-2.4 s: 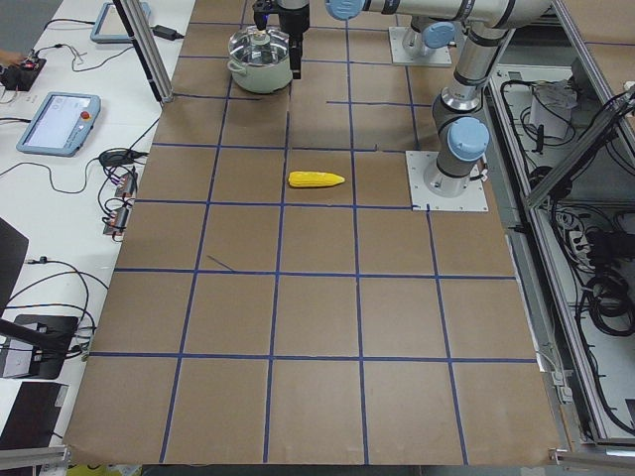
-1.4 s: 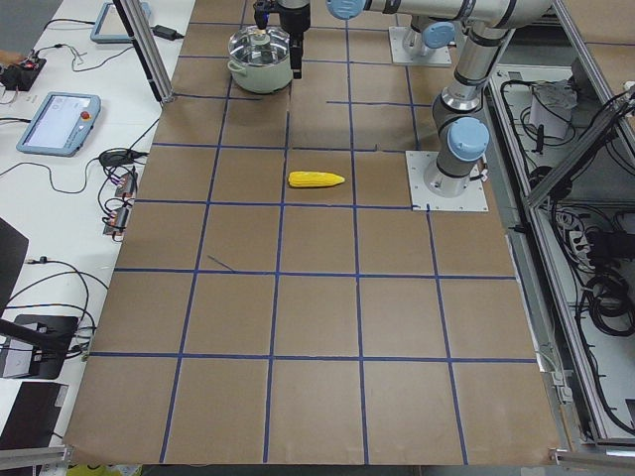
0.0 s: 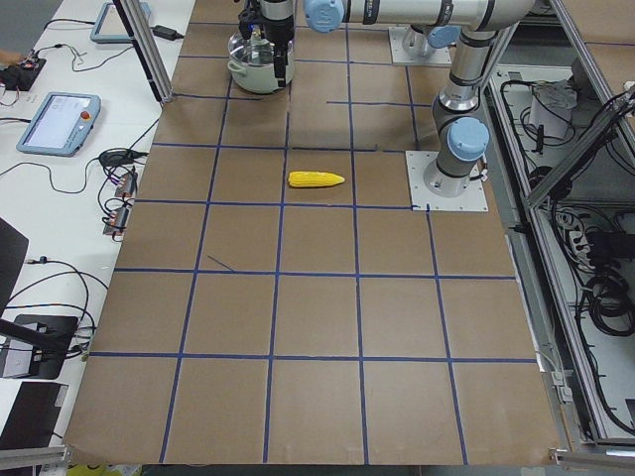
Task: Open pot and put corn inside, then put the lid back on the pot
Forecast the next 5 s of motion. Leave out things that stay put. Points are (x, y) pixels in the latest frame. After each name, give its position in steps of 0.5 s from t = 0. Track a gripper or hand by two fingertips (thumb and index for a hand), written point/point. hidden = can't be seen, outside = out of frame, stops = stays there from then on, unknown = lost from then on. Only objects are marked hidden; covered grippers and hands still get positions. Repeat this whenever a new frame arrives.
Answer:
robot's right gripper: (266, 37)/(261, 23) (263, 40)/(258, 26) (264, 41)/(259, 28) (263, 37)/(260, 29) (267, 12)/(264, 4) outside outside stops

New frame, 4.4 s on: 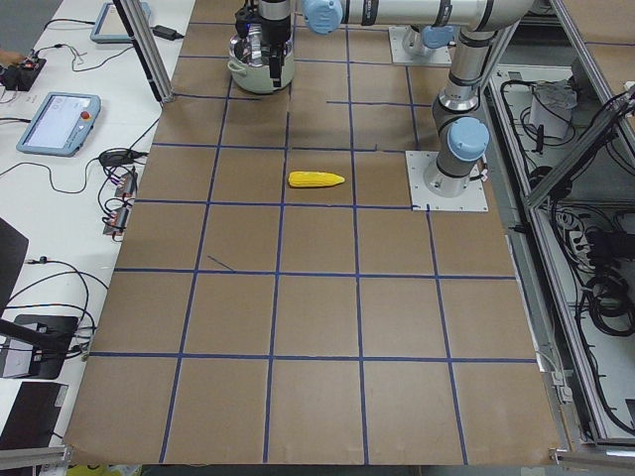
operator's hand: (14, 64)/(25, 59) (11, 64)/(22, 61) (8, 64)/(19, 61) (10, 64)/(21, 60) (11, 65)/(22, 60) (7, 67)/(16, 62) (3, 70)/(11, 65) (2, 71)/(8, 66) stops

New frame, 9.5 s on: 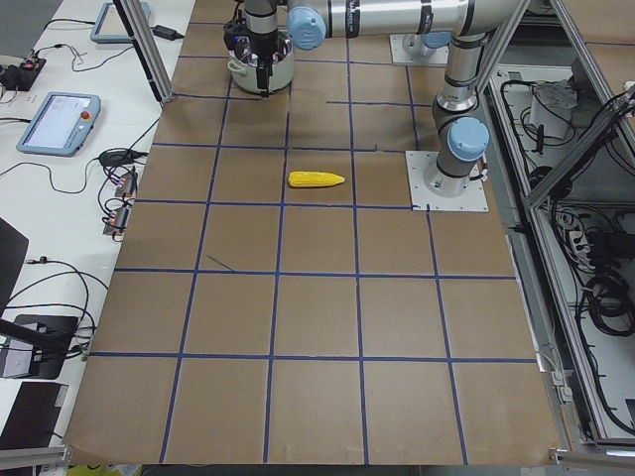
robot's left gripper: (266, 97)/(269, 78) (263, 96)/(266, 76) (264, 95)/(267, 75) (268, 107)/(271, 86) (268, 100)/(271, 79) (273, 95)/(276, 75) (277, 97)/(277, 76) (277, 105)/(275, 84) (257, 109)/(257, 88) (255, 107)/(255, 86) (252, 112)/(252, 91)

